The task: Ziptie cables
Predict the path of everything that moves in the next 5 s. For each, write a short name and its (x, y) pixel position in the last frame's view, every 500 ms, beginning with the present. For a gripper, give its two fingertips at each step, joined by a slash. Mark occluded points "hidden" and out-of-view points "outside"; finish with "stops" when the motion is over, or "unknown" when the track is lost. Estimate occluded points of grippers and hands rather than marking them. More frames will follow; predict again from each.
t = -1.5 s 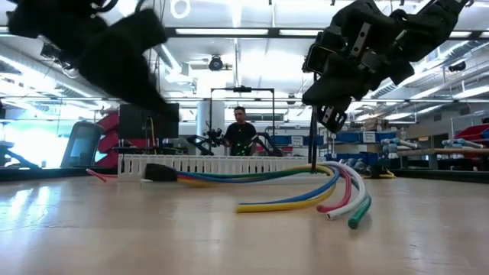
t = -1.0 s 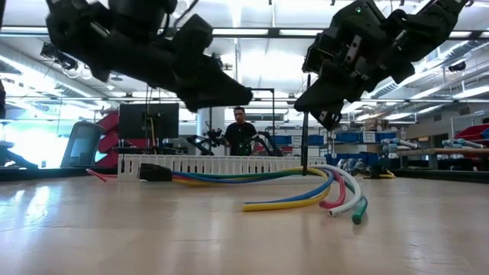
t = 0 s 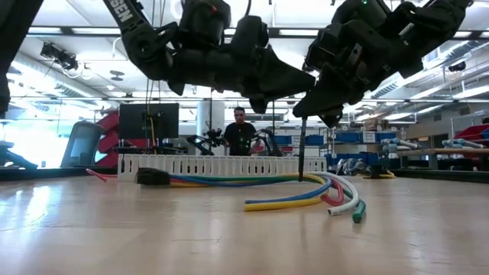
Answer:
robot's left gripper: (314, 84)/(315, 80) (315, 81)/(315, 80) (313, 85)/(313, 85) (307, 95)/(307, 95) (308, 93)/(309, 88) (309, 92)/(309, 81) (316, 101)/(317, 89) (317, 92)/(317, 92) (317, 91)/(317, 91) (314, 90)/(314, 90) (310, 85)/(310, 85)
robot's right gripper: (295, 111)/(295, 111) (294, 112)/(294, 112) (296, 114)/(296, 114) (297, 114)/(297, 114) (298, 115)/(298, 115) (298, 116)/(298, 116) (298, 117)/(298, 117) (298, 117)/(298, 117) (296, 122)/(296, 122) (297, 121)/(297, 121) (304, 124)/(304, 126)

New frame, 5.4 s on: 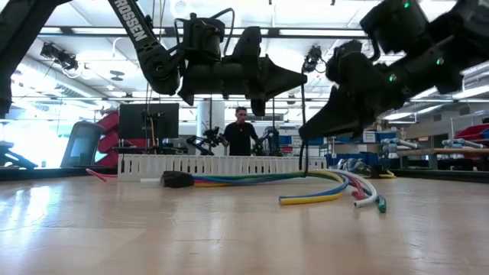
multicolored cable bundle: (288, 183) (300, 187) (309, 189) (311, 189) (316, 190) (319, 191) stops
black zip tie: (304, 131) (299, 131) (294, 132) (295, 134) (301, 136) (303, 137) (305, 137) stops
robot's left gripper: (306, 78)/(306, 78) (301, 82)/(301, 82) (294, 74)/(294, 74) (293, 80)/(293, 80) (297, 84)/(298, 81) (295, 84)/(294, 77) (261, 134)/(259, 131) (230, 151)/(227, 151) (196, 149)/(193, 149) (178, 166)/(173, 167) (182, 187)/(179, 189)
robot's right gripper: (301, 134)/(301, 136) (294, 171)/(295, 173) (298, 178)/(298, 179) (303, 185)/(303, 186) (297, 173)/(297, 175) (309, 152)/(309, 156) (358, 156)/(357, 160) (397, 166)/(397, 167) (442, 153)/(442, 153) (406, 108)/(406, 108) (373, 109)/(374, 111)

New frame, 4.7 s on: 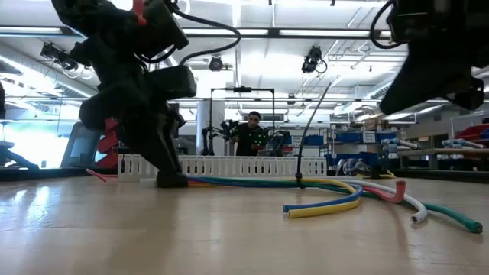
multicolored cable bundle: (321, 191) (323, 192) (324, 192) (323, 192) (315, 186) (319, 174) (318, 161) (298, 132) (276, 130) (273, 138) (265, 135)
black zip tie: (305, 137) (309, 138) (314, 138) (318, 138) (324, 141) (340, 146) (328, 137) (310, 121) (300, 124) (291, 124) (273, 136)
robot's left gripper: (176, 173)/(171, 174) (183, 185)/(182, 186) (188, 179)/(186, 180) (188, 179)/(186, 180) (200, 171)/(199, 171) (216, 138)/(216, 139) (233, 107)/(234, 108) (223, 47)/(224, 47) (209, 50)/(211, 50) (189, 77)/(190, 77) (176, 108)/(177, 109)
robot's right gripper: (384, 107)/(384, 108) (372, 107)/(373, 110) (376, 156)/(385, 166) (345, 172)/(367, 195) (355, 184)/(375, 192) (359, 187)/(373, 191) (321, 184)/(333, 188) (313, 185)/(324, 187) (319, 186)/(320, 187) (340, 167)/(340, 167) (334, 141)/(334, 141)

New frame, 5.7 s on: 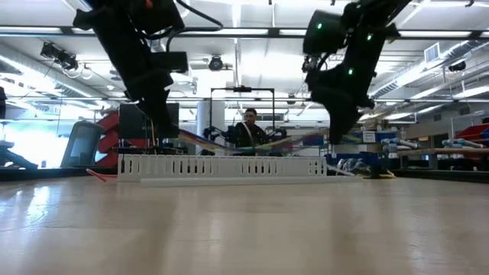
multicolored cable bundle: (256, 146) (250, 150) (244, 154) (234, 157) (228, 159) (224, 161) (220, 163) (217, 165) stops
black zip tie: (251, 138) (245, 138) (240, 138) (235, 140) (229, 140) (226, 138) (222, 137) stops
white slotted cable duct: (222, 167) (222, 167) (221, 167) (219, 167) (213, 167) (210, 167) (207, 167) stops
robot's left gripper: (170, 132)/(171, 132) (161, 136)/(162, 137) (149, 145)/(150, 146) (137, 152)/(138, 153) (133, 151)/(133, 152) (128, 151)/(128, 152) (126, 149)/(127, 153) (125, 143)/(127, 148) (149, 114)/(153, 116) (166, 120)/(169, 120) (189, 118)/(191, 115)
robot's right gripper: (332, 141)/(332, 141) (327, 152)/(328, 152) (321, 154)/(322, 154) (317, 153)/(318, 153) (312, 152)/(313, 152) (314, 153)/(315, 152) (314, 153)/(316, 153) (316, 153)/(317, 153) (323, 146)/(324, 146) (368, 130)/(369, 130) (377, 149)/(378, 150)

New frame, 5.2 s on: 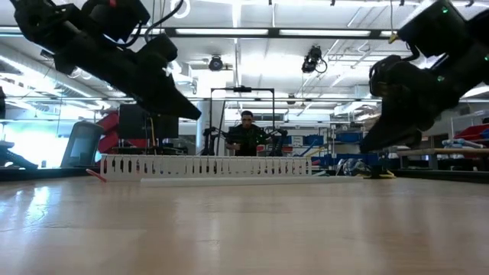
robot's left gripper: (199, 117)/(201, 116) (216, 135)/(218, 135) (212, 149)/(216, 148) (224, 139)/(229, 134) (271, 154)/(283, 151) (292, 171)/(305, 174) (295, 142)/(306, 144) (236, 136)/(244, 135) (187, 130)/(192, 127) (169, 137)/(173, 134) (178, 125)/(178, 120)
robot's right gripper: (360, 145)/(360, 147) (356, 147)/(356, 148) (351, 141)/(351, 142) (351, 142)/(351, 142) (352, 144)/(352, 144) (353, 144)/(352, 145) (344, 137)/(343, 137) (299, 137)/(298, 138) (220, 155)/(219, 155) (205, 163)/(199, 161) (190, 151)/(182, 149)

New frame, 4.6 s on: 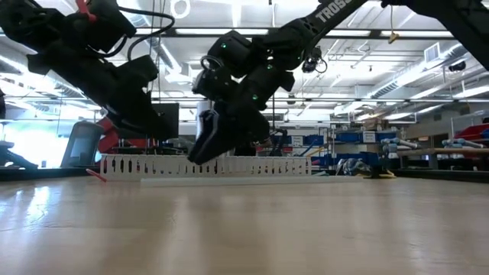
white slotted cable duct: (206, 167) (206, 167) (205, 167) (206, 167) (206, 167) (205, 168) (204, 168) (204, 168) (209, 168) (210, 168) (215, 168)
long white duct cover: (251, 181) (251, 181) (248, 181) (249, 181) (252, 181) (254, 181) (257, 181) (258, 181) (259, 180) (261, 180) (271, 179)
robot's left gripper: (167, 139)/(171, 137) (176, 119)/(175, 111) (165, 115)/(162, 105) (165, 119)/(163, 111) (165, 119)/(163, 110) (165, 119)/(163, 110) (165, 119)/(163, 110) (165, 119)/(163, 110) (165, 119)/(163, 110) (165, 119)/(164, 109) (178, 113)/(179, 106)
robot's right gripper: (198, 159)/(192, 157) (191, 153)/(183, 151) (186, 176)/(182, 174) (188, 170)/(183, 171) (196, 174)/(188, 176) (209, 192)/(200, 189) (209, 200)/(202, 190) (200, 184)/(194, 177) (215, 189)/(210, 186) (215, 190)/(212, 188) (221, 185)/(217, 185)

